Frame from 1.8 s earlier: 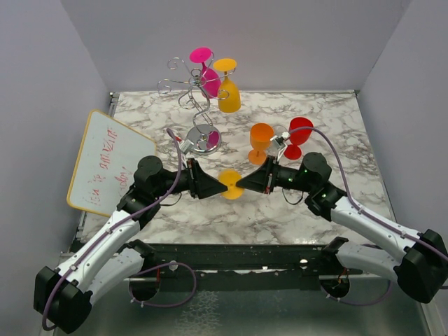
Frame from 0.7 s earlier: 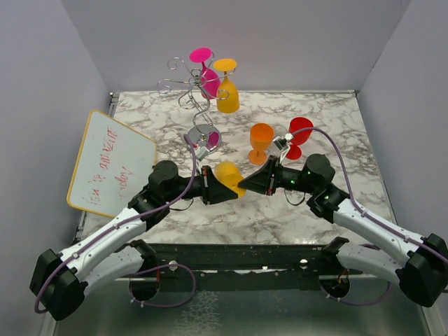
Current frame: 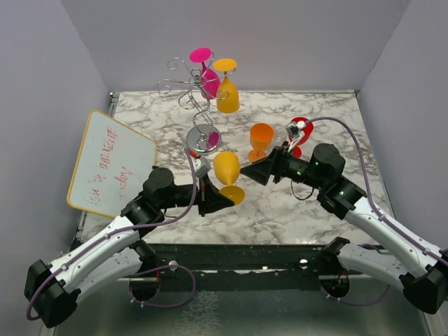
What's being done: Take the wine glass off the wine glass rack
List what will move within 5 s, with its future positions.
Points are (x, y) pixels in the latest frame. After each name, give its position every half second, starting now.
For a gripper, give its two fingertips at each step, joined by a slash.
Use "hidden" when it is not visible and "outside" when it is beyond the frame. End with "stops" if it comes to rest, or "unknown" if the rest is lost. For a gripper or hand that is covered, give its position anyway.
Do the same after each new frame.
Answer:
yellow wine glass: (227, 173) (223, 178) (226, 179) (234, 181) (237, 179) (238, 181) (240, 182) (241, 183) (243, 180) (252, 174) (287, 166)
robot's left gripper: (234, 203)/(234, 203) (224, 216)/(224, 216) (223, 215)/(223, 215) (226, 214)/(226, 214) (229, 210)/(229, 210) (229, 211)/(229, 211) (229, 211)/(229, 211) (229, 212)/(229, 212) (229, 209)/(227, 218) (224, 193)/(226, 216) (205, 167)/(220, 191)
robot's right gripper: (241, 169)/(251, 163) (240, 155)/(258, 149) (257, 137)/(272, 134) (267, 146)/(269, 140) (251, 160)/(251, 152) (241, 172)/(239, 166) (241, 170)/(240, 169) (242, 172)/(242, 172) (243, 175)/(243, 175) (246, 166)/(246, 166) (283, 162)/(283, 162)

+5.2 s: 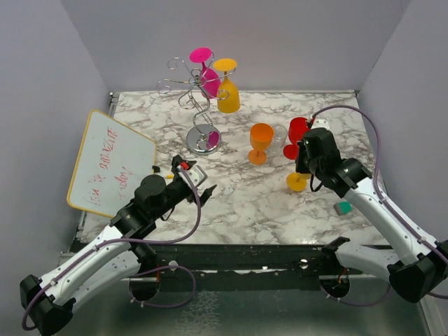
robot's left gripper: (198, 162)/(216, 184) (188, 160)/(209, 180) (181, 158)/(204, 176) (184, 159)/(206, 175) (187, 161)/(209, 177) (209, 137)/(230, 152) (219, 131)/(240, 142) (188, 146)/(213, 155) (177, 156)/(202, 164) (175, 158)/(200, 166) (174, 159)/(199, 167)
robot's right gripper: (298, 160)/(299, 160) (297, 152)/(298, 152) (293, 151)/(299, 152) (285, 147)/(305, 149) (266, 149)/(284, 146) (253, 178)/(261, 172) (255, 167)/(267, 164) (240, 125)/(254, 125) (211, 105)/(226, 96) (203, 110)/(218, 97) (198, 115)/(214, 101)

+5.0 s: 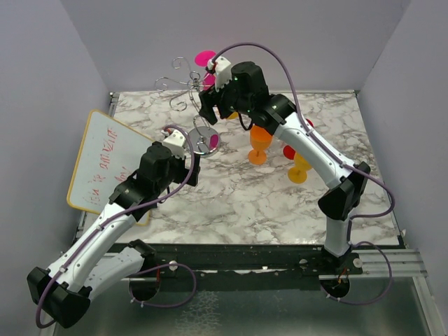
yellow wine glass: (229, 97) (230, 106) (230, 112) (228, 120) (228, 121) (228, 121) (229, 120) (231, 120) (232, 119) (231, 116) (230, 112)
pink wine glass: (211, 79) (220, 84) (224, 87) hidden (231, 97) (231, 97) (231, 97) (231, 96) (232, 96) (233, 94) (234, 93)
robot's left gripper: (174, 159)/(199, 167) (173, 159)/(198, 167) (172, 159)/(198, 167) (172, 160)/(198, 168) (172, 164)/(197, 172) (172, 170)/(197, 177) stops
robot's right gripper: (199, 114)/(215, 100) (192, 120)/(209, 107) (187, 121)/(205, 111) (185, 122)/(202, 112) (208, 134)/(224, 121) (242, 105)/(263, 102) (240, 91)/(249, 95) (236, 91)/(239, 93) (236, 91)/(239, 93) (234, 94)/(237, 97) (235, 93)/(236, 94)

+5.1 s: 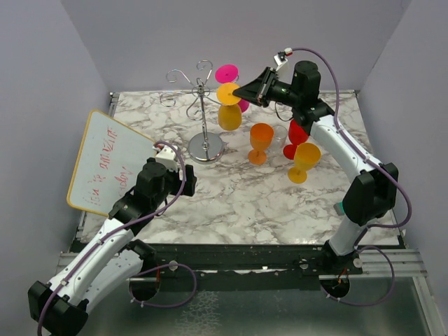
yellow wine glass: (230, 111) (229, 110) (230, 108) (225, 111) (228, 111) (235, 108) (242, 106) (235, 106) (229, 114) (231, 116) (232, 120)
pink wine glass: (234, 92) (233, 92) (233, 92) (233, 96) (232, 95) (232, 93) (232, 92) (230, 92) (239, 99) (238, 100) (237, 103)
robot's right gripper: (235, 92)/(235, 93) (235, 93)/(235, 94) (237, 91)/(237, 92) (229, 92)/(229, 92) (231, 90)/(231, 90) (239, 90)/(240, 90) (246, 88)/(247, 89) (237, 91)/(237, 91) (232, 99)/(232, 100) (233, 102)/(234, 102) (235, 107)/(235, 108)

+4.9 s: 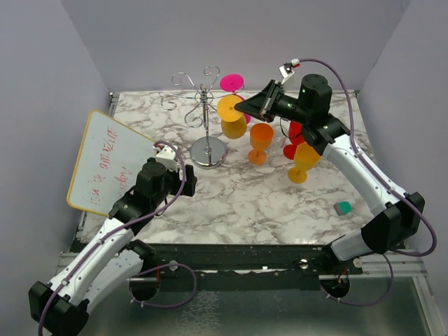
yellow wine glass: (233, 120) (225, 123) (228, 118) (238, 117) (234, 115) (237, 111) (244, 106) (264, 106) (263, 123) (258, 146) (249, 163)
pink wine glass: (237, 103) (237, 106) (240, 102) (238, 99) (237, 97) (239, 94) (237, 94) (236, 103) stops
robot's left gripper: (172, 173)/(196, 178) (172, 173)/(196, 178) (172, 173)/(196, 178) (172, 173)/(196, 178) (172, 173)/(196, 178) (172, 173)/(196, 178) (172, 173)/(196, 178) (172, 173)/(196, 178) (173, 170)/(197, 176) (189, 173)/(209, 178) (212, 172)/(223, 182)
robot's right gripper: (235, 107)/(236, 107) (227, 109)/(227, 109) (231, 103)/(231, 103) (241, 102)/(242, 103) (236, 101)/(236, 101) (240, 96)/(240, 97) (247, 92)/(247, 92) (264, 91)/(265, 91) (278, 117)/(278, 117) (262, 156)/(262, 155) (255, 170)/(255, 170)

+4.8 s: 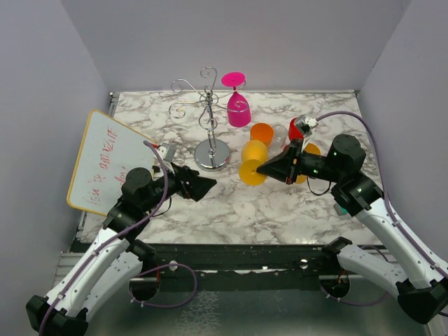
yellow wine glass: (254, 159) (242, 169) (234, 173) (232, 171) (231, 171) (231, 172) (227, 169) (227, 177) (235, 197) (238, 206) (238, 208)
robot's left gripper: (200, 172)/(216, 180) (224, 180)/(230, 189) (236, 193)/(236, 195) (236, 195)/(236, 195) (234, 193)/(236, 196) (235, 194)/(235, 194) (231, 198)/(231, 198) (225, 210)/(225, 210) (222, 233)/(222, 233) (221, 240)/(221, 240) (220, 241)/(220, 241)
robot's right gripper: (258, 167)/(258, 167) (246, 179)/(246, 179) (238, 180)/(238, 179) (237, 180)/(237, 179) (237, 181)/(237, 181) (237, 183)/(237, 182) (236, 186)/(241, 173) (240, 167)/(251, 154) (247, 167)/(252, 155) (252, 172)/(252, 166) (242, 193)/(241, 189)

